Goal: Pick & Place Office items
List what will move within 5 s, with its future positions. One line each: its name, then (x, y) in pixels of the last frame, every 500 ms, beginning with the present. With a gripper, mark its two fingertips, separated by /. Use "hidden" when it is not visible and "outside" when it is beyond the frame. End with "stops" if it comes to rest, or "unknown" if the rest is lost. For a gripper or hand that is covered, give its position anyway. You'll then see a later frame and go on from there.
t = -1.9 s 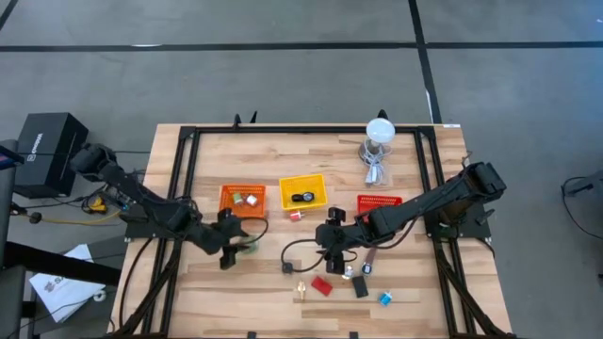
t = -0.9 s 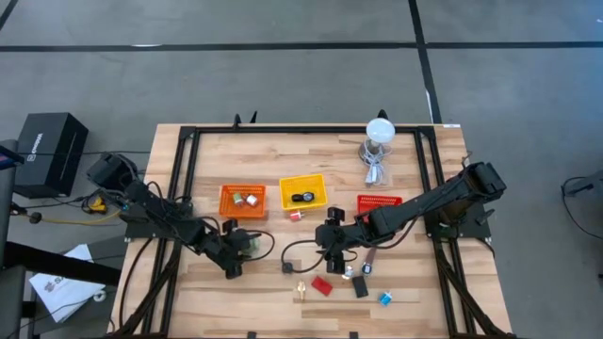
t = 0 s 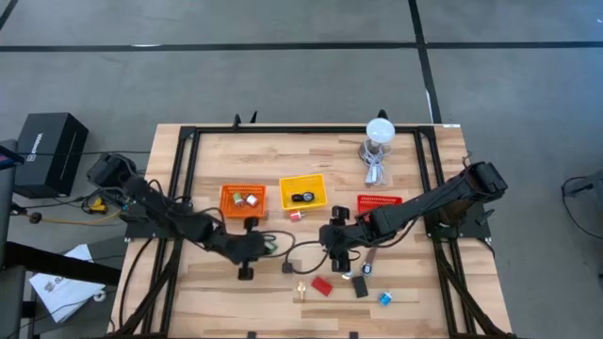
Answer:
green wristwatch: (269, 246) (286, 213) (295, 194) stops
robot's left gripper: (273, 251)/(273, 251) (291, 216)/(291, 216) (301, 197)/(301, 197) (301, 197)/(302, 198) (301, 192)/(302, 197) stops
robot's right gripper: (324, 250)/(324, 235) (337, 232)/(338, 217) (344, 216)/(348, 202) (342, 216)/(346, 203) (338, 220)/(342, 207) (335, 237)/(340, 225) (353, 277)/(361, 271) (366, 291)/(377, 287) (354, 300)/(366, 293) (354, 298)/(366, 291) (354, 291)/(367, 285)

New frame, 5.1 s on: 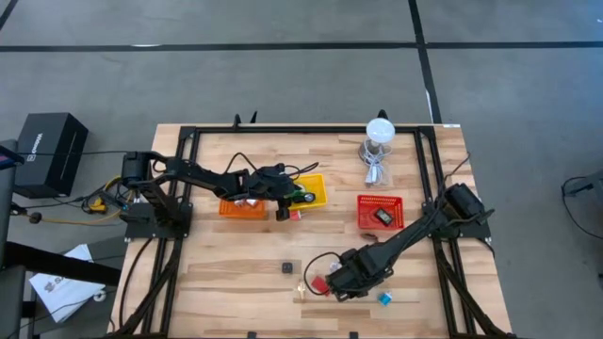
flat black case: (360, 286) (360, 294) (361, 299) (361, 299) (368, 289) (380, 244) (383, 223) (381, 214) (378, 212) hidden hidden
robot's left gripper: (302, 190)/(303, 198) (301, 190)/(302, 198) (301, 190)/(302, 198) (301, 191)/(302, 198) (301, 191)/(302, 198) (301, 191)/(302, 199) (301, 192)/(302, 200) (301, 192)/(302, 200) (301, 192)/(302, 200) (301, 192)/(302, 200) (304, 207)/(304, 216)
robot's right gripper: (354, 292)/(367, 286) (352, 296)/(363, 289) (354, 299)/(365, 291) (356, 298)/(363, 293) (360, 288)/(366, 282) (373, 241)/(380, 235) (369, 214)/(375, 207) (371, 210)/(378, 203) (370, 210)/(379, 201) (370, 210)/(379, 201) (364, 203)/(372, 191)

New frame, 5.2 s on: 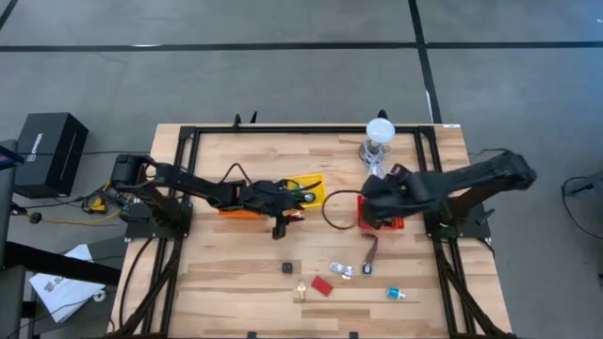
green wristwatch: (296, 192) (296, 192) (296, 192) (296, 192) (297, 184) stops
robot's left gripper: (304, 210)/(304, 219) (293, 212)/(294, 220) (290, 200)/(291, 208) (290, 203)/(291, 211) (287, 187)/(288, 195) (296, 198)/(298, 207) (296, 208)/(298, 220) (294, 205)/(297, 218) (295, 208)/(297, 220) (299, 210)/(301, 222) (299, 212)/(301, 221)
robot's right gripper: (369, 198)/(377, 186) (349, 199)/(356, 189) (347, 193)/(354, 184) stops

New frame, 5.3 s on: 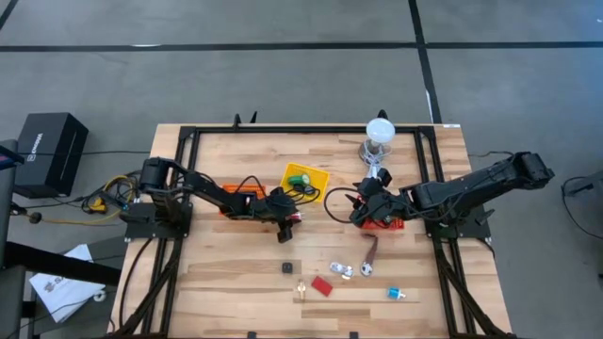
pink nail polish bottle: (295, 216) (282, 206) (267, 199) (250, 200) (244, 202) hidden hidden hidden (241, 209) stops
robot's left gripper: (299, 213)/(301, 220) (297, 205)/(298, 213) (275, 193)/(277, 202) (252, 196)/(255, 202) (246, 197)/(250, 205) (250, 195)/(254, 205) (263, 189)/(267, 199) (271, 207)/(271, 216) (279, 234)/(276, 246) (304, 270)/(298, 282) (306, 286)/(295, 298)
robot's right gripper: (346, 194)/(352, 185) (346, 194)/(352, 185) (346, 194)/(352, 185) (345, 197)/(351, 187) (345, 197)/(351, 187) (345, 197)/(351, 187) (345, 192)/(352, 184) (332, 205)/(337, 195) (326, 226)/(330, 215) (329, 240)/(332, 229) (330, 239)/(332, 228)

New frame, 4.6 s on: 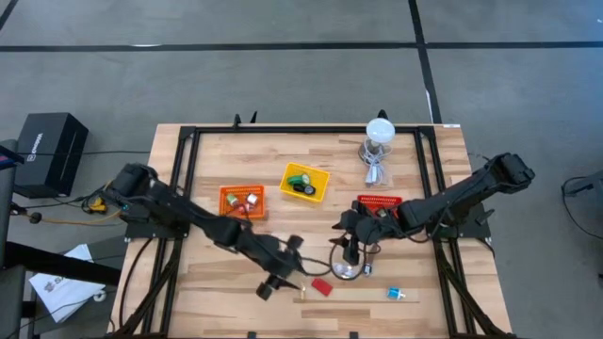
gold wristwatch: (301, 289) (301, 289) (301, 289) (302, 287) (304, 278) (305, 234) (307, 196) (312, 179) stops
robot's left gripper: (306, 276)/(299, 288) (306, 287)/(294, 298) (305, 285)/(296, 294) (303, 288)/(300, 291) (307, 283)/(306, 284) (304, 225)/(303, 226) (306, 180)/(306, 181) (309, 176)/(309, 178) (311, 174)/(312, 184) (313, 188)/(314, 197) (310, 195)/(309, 204)
robot's right gripper: (329, 240)/(332, 228) (330, 239)/(332, 228) (331, 236)/(334, 224) (331, 236)/(334, 224) (331, 236)/(334, 224) (331, 236)/(334, 224) (331, 236)/(334, 225) (331, 236)/(333, 225) (329, 237)/(331, 225) (326, 249)/(328, 238) (321, 259)/(323, 248)

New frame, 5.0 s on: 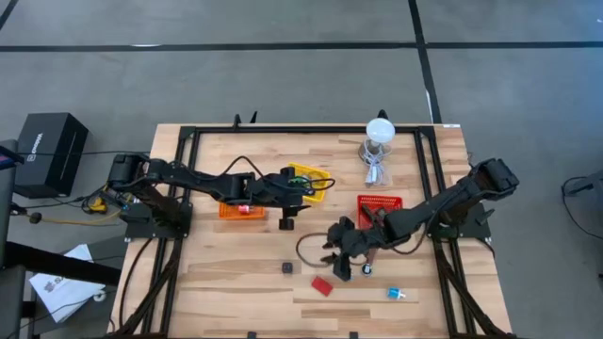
robot's left gripper: (310, 195)/(309, 204) (308, 196)/(308, 204) (282, 189)/(283, 196) (254, 182)/(255, 189) (248, 184)/(249, 191) stops
robot's right gripper: (321, 259)/(323, 248) (314, 284)/(320, 272) (321, 291)/(327, 279) (317, 288)/(322, 276) stops

